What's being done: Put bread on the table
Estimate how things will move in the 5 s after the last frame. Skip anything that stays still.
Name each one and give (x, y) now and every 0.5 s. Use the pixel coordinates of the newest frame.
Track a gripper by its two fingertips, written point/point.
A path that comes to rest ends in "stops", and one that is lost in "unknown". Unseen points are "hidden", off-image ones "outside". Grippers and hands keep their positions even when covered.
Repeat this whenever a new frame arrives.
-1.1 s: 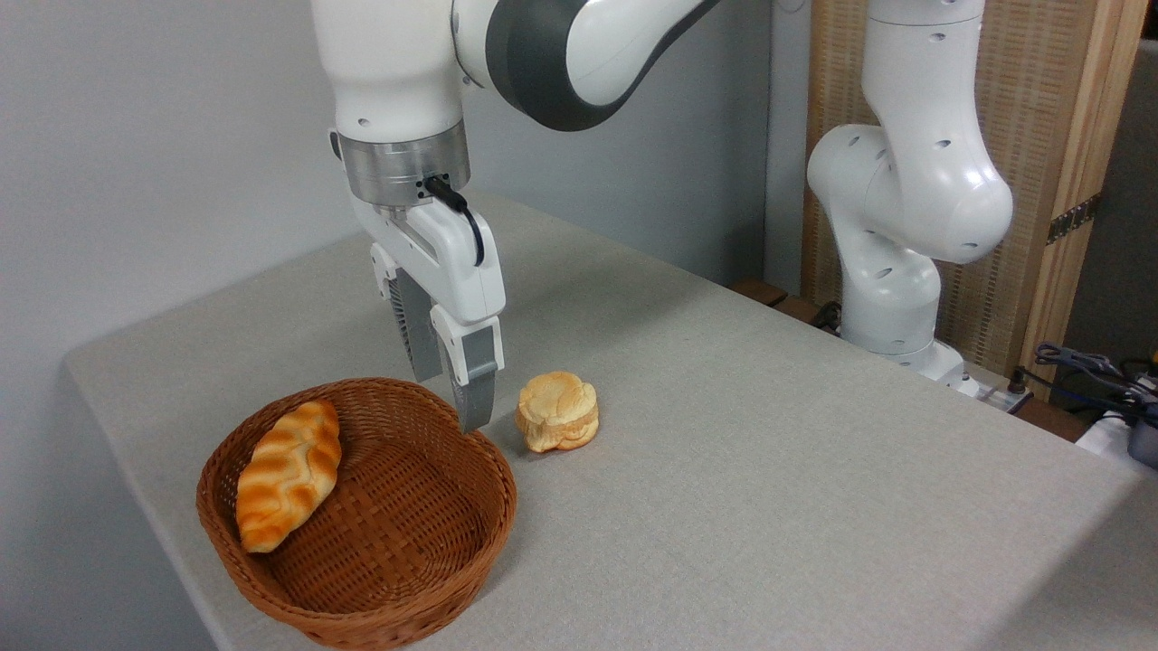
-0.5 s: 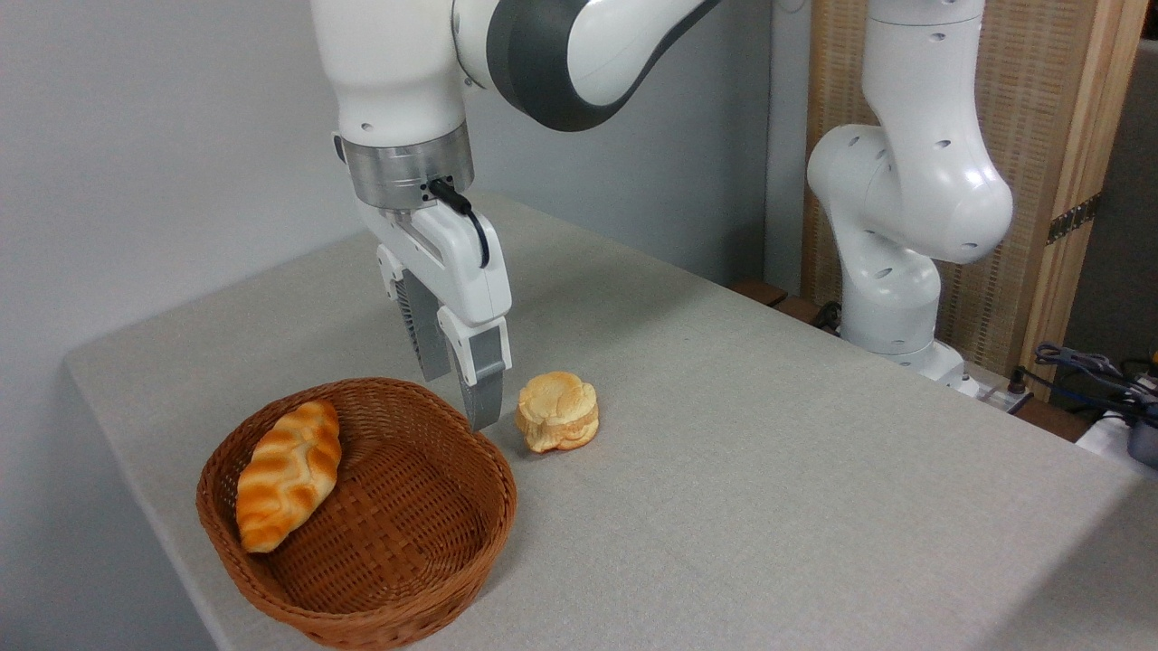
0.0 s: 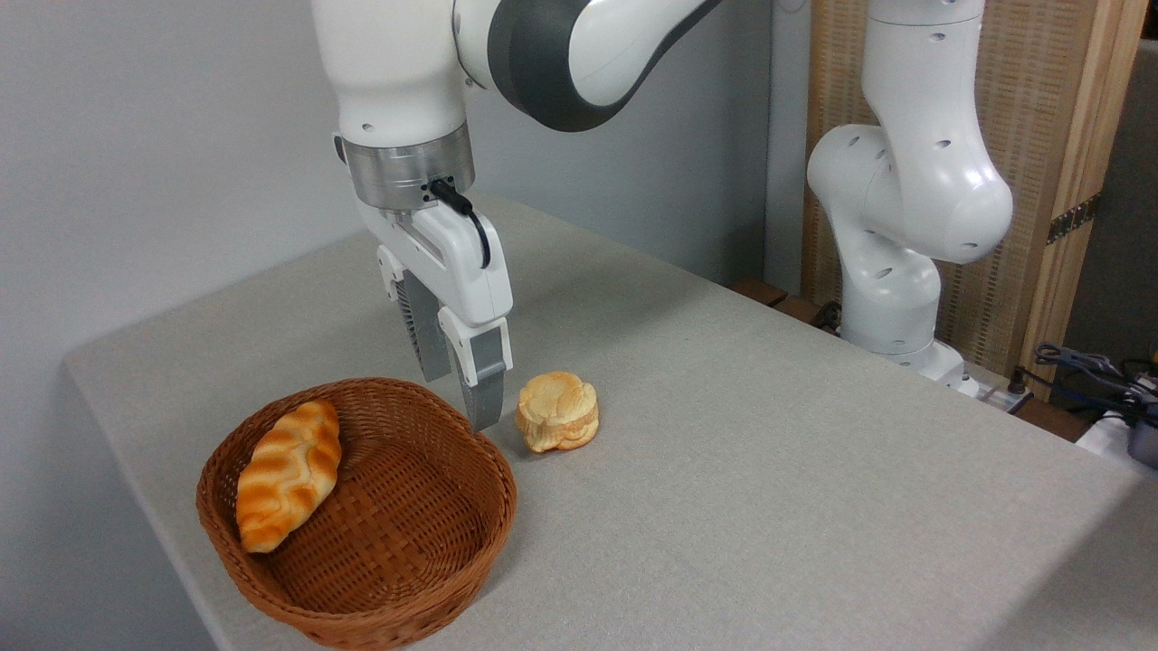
long braided bread loaf: (288, 476) (288, 476) (288, 476) (288, 476) (287, 476) (286, 476) (289, 476) (291, 479) (291, 483) (291, 486) (369, 449)
robot gripper: (436, 376)/(487, 427) (387, 397)/(452, 440) (338, 419)/(417, 453) (292, 439)/(380, 467) (265, 452)/(344, 485) (263, 463)/(339, 494) (273, 470)/(339, 503) (277, 470)/(323, 496) (277, 471)/(308, 488) (282, 474)/(297, 483) (360, 434)/(373, 443)

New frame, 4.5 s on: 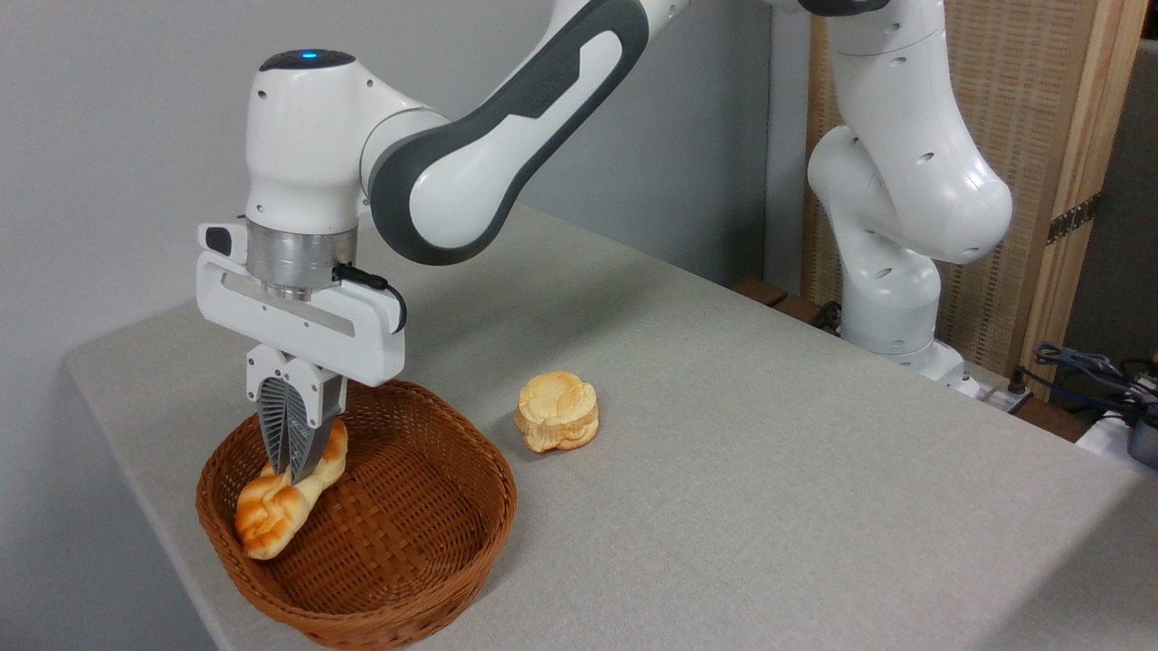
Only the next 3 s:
long braided bread loaf: (291, 486) (369, 449) (448, 412) (532, 397) (601, 397) (603, 432) (610, 432)
robot gripper: (282, 474)/(297, 483) (360, 434)/(373, 443) (437, 395)/(450, 402) (516, 381)/(527, 388) (576, 373)/(589, 381) (543, 361)/(569, 381) (451, 342)/(501, 385)

